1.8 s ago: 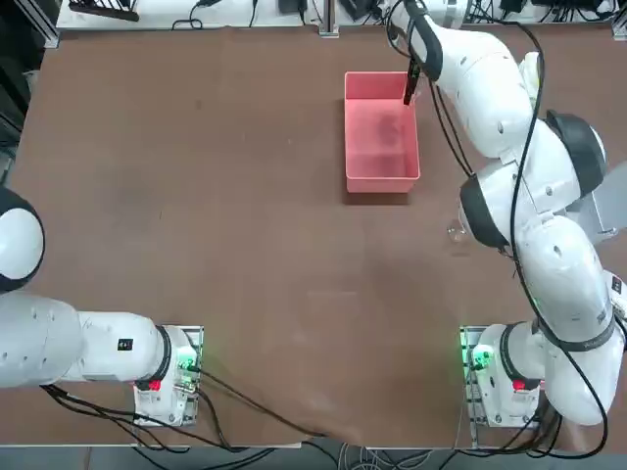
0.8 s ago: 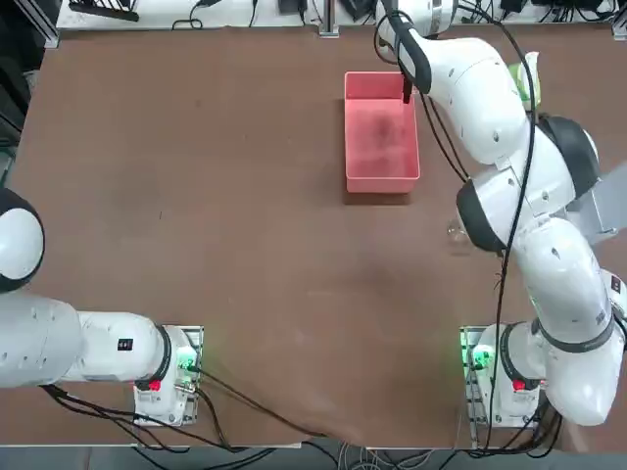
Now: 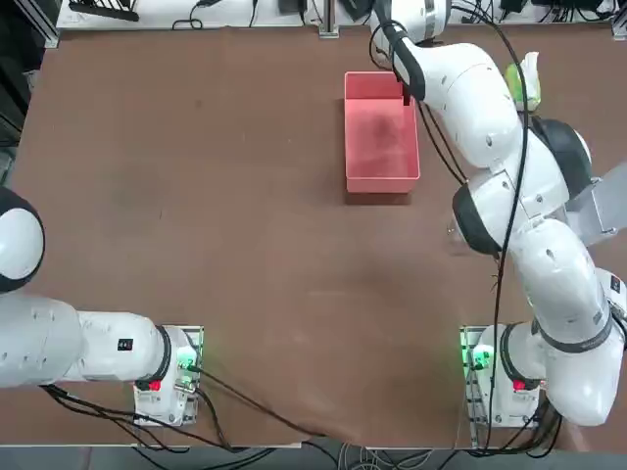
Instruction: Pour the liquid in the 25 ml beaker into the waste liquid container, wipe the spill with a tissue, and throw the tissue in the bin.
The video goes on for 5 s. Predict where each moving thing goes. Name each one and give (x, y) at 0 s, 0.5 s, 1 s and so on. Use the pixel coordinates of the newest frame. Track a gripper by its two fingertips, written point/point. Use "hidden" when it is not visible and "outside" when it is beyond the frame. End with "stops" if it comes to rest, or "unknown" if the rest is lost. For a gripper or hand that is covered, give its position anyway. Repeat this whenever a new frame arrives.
small glass beaker: (409, 100) hidden hidden hidden (404, 87) (415, 74) (434, 69) (454, 68) (474, 68) (480, 84) (483, 102)
right gripper: (407, 92)/(407, 106) (405, 92)/(406, 106) (405, 93)/(406, 106) (403, 91)/(404, 105) (400, 81)/(401, 95) (412, 67)/(409, 80) (431, 61)/(428, 76) (451, 59)/(450, 76) (470, 57)/(471, 76) (477, 73)/(479, 92) (480, 92)/(481, 110)

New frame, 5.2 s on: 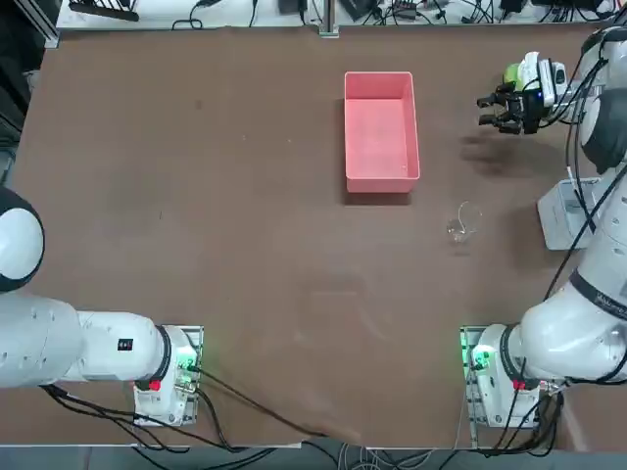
small glass beaker: (482, 113) (479, 120) (474, 128) stops
right gripper: (478, 102)/(480, 120) (475, 110)/(477, 127) (472, 117)/(472, 135) (474, 118)/(474, 136) (471, 118)/(471, 139) (477, 114)/(479, 142) (493, 111)/(495, 141) (508, 108)/(510, 140) (525, 101)/(526, 133) (544, 84)/(541, 109) (563, 67)/(556, 85)

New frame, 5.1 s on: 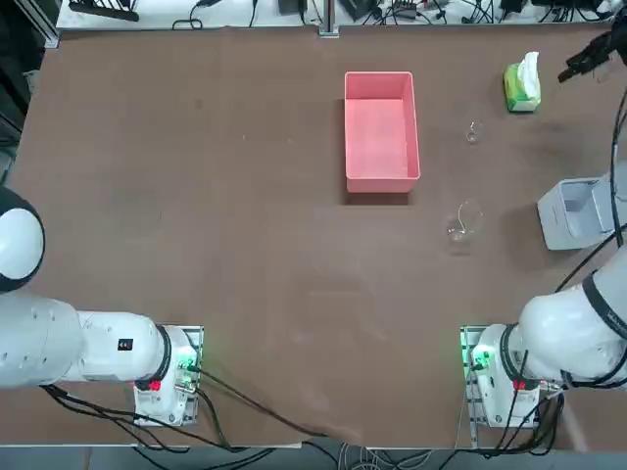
white tissue: (529, 73) (529, 73) (529, 73) (529, 73) (529, 75) (529, 78) (530, 80) (530, 80) (531, 80) (536, 75) (550, 66)
right gripper: (567, 63)/(559, 79) (552, 65)/(562, 67) (538, 59)/(561, 61) (526, 61)/(549, 66) (521, 70)/(542, 73) (519, 76)/(539, 79) (520, 79)/(539, 74) (521, 79)/(534, 74) (522, 79)/(527, 77) (530, 72)/(533, 71) (544, 58)/(547, 58)

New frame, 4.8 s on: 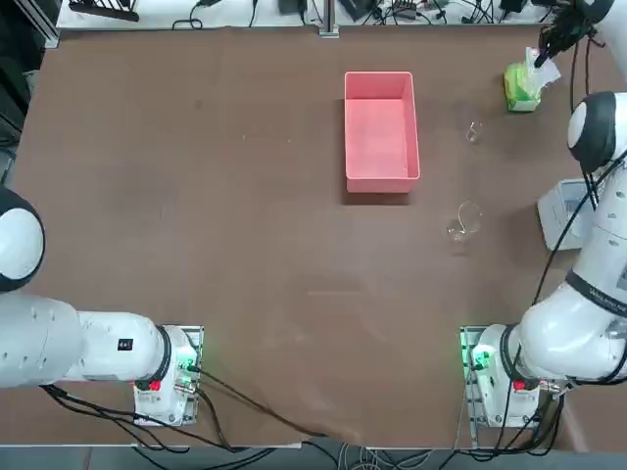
white tissue: (541, 71) (558, 61) (528, 48) (492, 48) (462, 66) (444, 91) (438, 105) (433, 112) (428, 118) (426, 121) (425, 123)
right gripper: (536, 66)/(539, 66) (553, 50)/(555, 50) (522, 39)/(525, 39) (486, 38)/(489, 38) (457, 56)/(460, 56) (440, 81)/(443, 82) (434, 97)/(437, 98) (429, 104)/(432, 105) (424, 111)/(427, 112) (420, 117)/(423, 117) (419, 119)/(422, 120)

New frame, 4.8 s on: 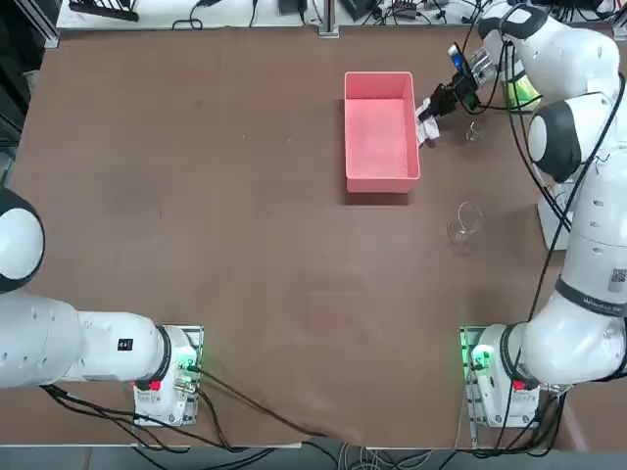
white tissue: (425, 122) (424, 123) (424, 124) (423, 124) (423, 123) (424, 120) (426, 115) (426, 110) (424, 110) (423, 113) (423, 116)
right gripper: (419, 118)/(422, 119) (418, 120)/(421, 121) (417, 121)/(420, 122) (416, 121)/(419, 122) (416, 120)/(419, 121) (418, 117)/(421, 117) (420, 111)/(423, 112) (421, 106)/(424, 107) (417, 106)/(420, 107) (416, 109)/(419, 111) (416, 114)/(419, 116)

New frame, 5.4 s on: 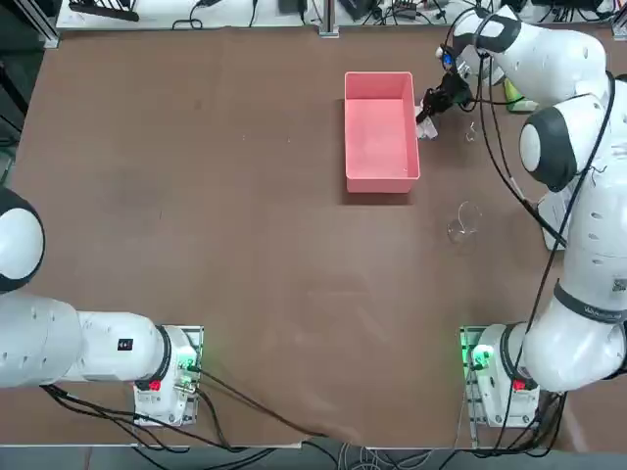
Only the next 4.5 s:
white tissue: (423, 121) (423, 127) (422, 129) (421, 130) (421, 133) (438, 132) (457, 126) (485, 115) (521, 97) (563, 106)
right gripper: (416, 119)/(419, 120) (416, 124)/(419, 125) (416, 124)/(419, 126) (415, 125)/(418, 126) (415, 127)/(418, 129) (436, 130)/(439, 131) (453, 119)/(456, 120) (480, 109)/(483, 110) (516, 90)/(519, 91) (555, 100)/(558, 101)

